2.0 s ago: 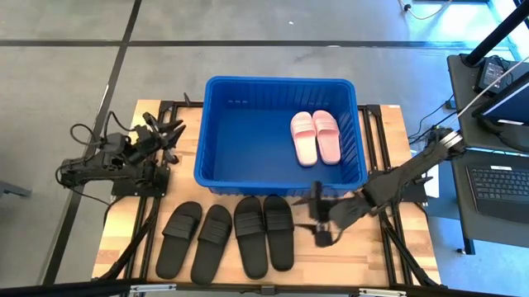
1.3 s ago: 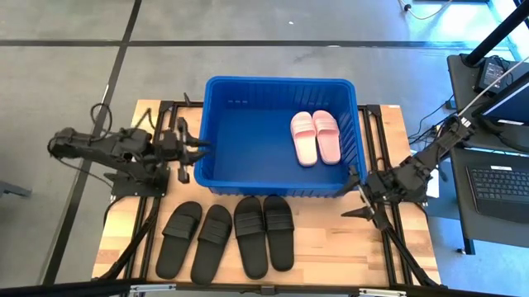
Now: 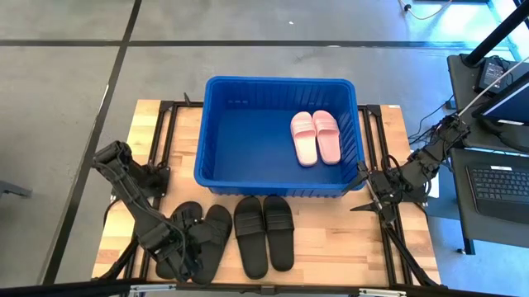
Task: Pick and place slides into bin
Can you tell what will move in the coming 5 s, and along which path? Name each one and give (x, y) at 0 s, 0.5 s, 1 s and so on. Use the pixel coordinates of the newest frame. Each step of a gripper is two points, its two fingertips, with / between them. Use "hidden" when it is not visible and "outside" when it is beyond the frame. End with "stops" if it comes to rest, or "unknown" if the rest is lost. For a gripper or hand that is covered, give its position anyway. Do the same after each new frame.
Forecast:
left gripper: (208, 239)/(203, 226) (215, 236)/(207, 224) (208, 235)/(195, 225) (201, 235)/(183, 226) (199, 236)/(175, 226) (200, 238)/(171, 229) (201, 241)/(168, 231) stops
right gripper: (350, 210)/(342, 191) (349, 210)/(341, 191) (348, 209)/(342, 190) (347, 207)/(342, 189) (347, 207)/(342, 188) (345, 204)/(342, 185) (343, 201)/(342, 181) (343, 200)/(342, 181) (342, 195)/(342, 175) (341, 192)/(341, 172) (340, 190)/(340, 170)

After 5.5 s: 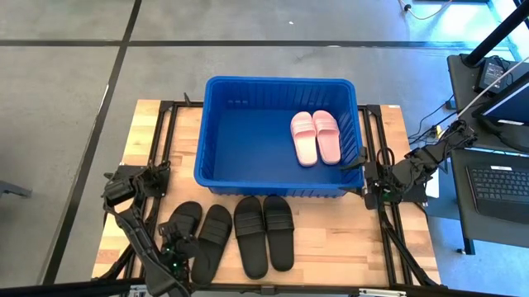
black slide sandal: (179, 239) (179, 239) (179, 239) (179, 237) (179, 236) (176, 242) (178, 244) (181, 226) (196, 199) (215, 168) (234, 136)
left gripper: (204, 249)/(164, 230) (207, 252)/(163, 229) (207, 244)/(165, 224) (206, 243)/(165, 219) (205, 243)/(165, 219) (202, 238)/(169, 226) (195, 233)/(170, 225) (188, 221)/(173, 209) (199, 200)/(191, 186) (219, 173)/(214, 159) (238, 147)/(237, 131)

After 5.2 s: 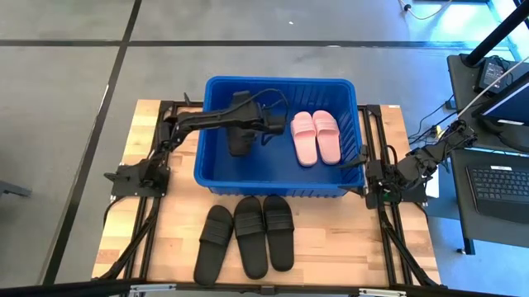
black slide sandal: (241, 124) (238, 123) (236, 129) (232, 131) (231, 133) stops
left gripper: (246, 136)/(246, 120) (242, 135)/(242, 118) (240, 139)/(240, 123) (237, 140)/(237, 123) (236, 138)/(236, 122) (235, 138)/(235, 120) (234, 139)/(234, 118) (234, 141)/(233, 121) (231, 156)/(235, 137) (223, 224)/(227, 205) (224, 246)/(207, 231)

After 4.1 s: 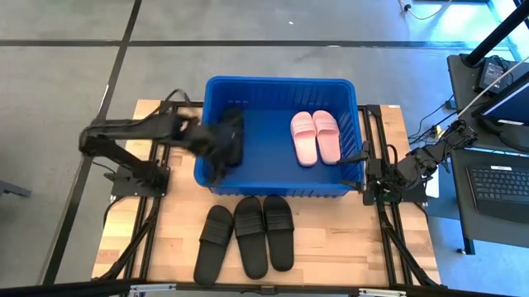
black slide sandal: (213, 245) (213, 245) (213, 245) (213, 245) (213, 245) (213, 245) (214, 246) (217, 264) (233, 245) (252, 163) (260, 134)
left gripper: (231, 160)/(236, 141) (221, 240)/(225, 221) (225, 245)/(208, 231) (230, 243)/(208, 230) (229, 243)/(208, 229) (228, 243)/(208, 230) (228, 242)/(210, 231) (233, 250)/(213, 241) (243, 237)/(227, 225) (255, 161)/(250, 145) (261, 136)/(258, 120)

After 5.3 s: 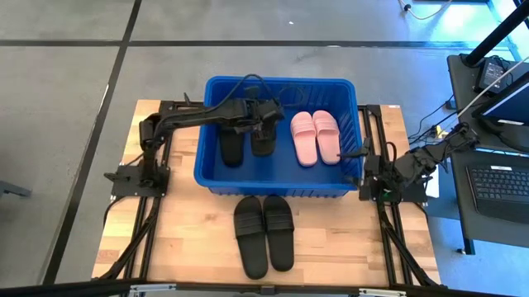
black slide sandal: (264, 127) (259, 127) (257, 128) (256, 130) (256, 133) stops
left gripper: (264, 131)/(260, 116) (259, 132)/(255, 116) (257, 132)/(253, 117) (256, 134)/(253, 119) (256, 137)/(253, 121) (256, 138)/(253, 122) (257, 139)/(253, 121) (257, 140)/(252, 120) (256, 141)/(251, 121) (250, 144)/(249, 125) (243, 195)/(246, 172)
right gripper: (341, 176)/(336, 155) (336, 163)/(339, 146) (333, 156)/(340, 140) stops

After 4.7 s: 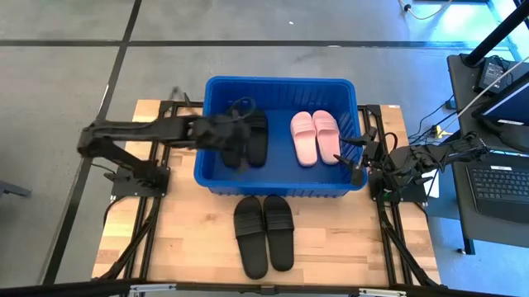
black slide sandal: (250, 237) (250, 237) (250, 237) (250, 237) (250, 237) (250, 237) (251, 237) (251, 237) (252, 239) (254, 249) (250, 194)
left gripper: (246, 146)/(247, 126) (241, 227)/(245, 202) (253, 238)/(245, 217) (259, 235)/(244, 219) (261, 234)/(241, 220) (261, 234)/(240, 221) (261, 232)/(241, 221) (261, 231)/(242, 220) (262, 231)/(244, 222) (265, 237)/(247, 227) (258, 187)/(244, 174)

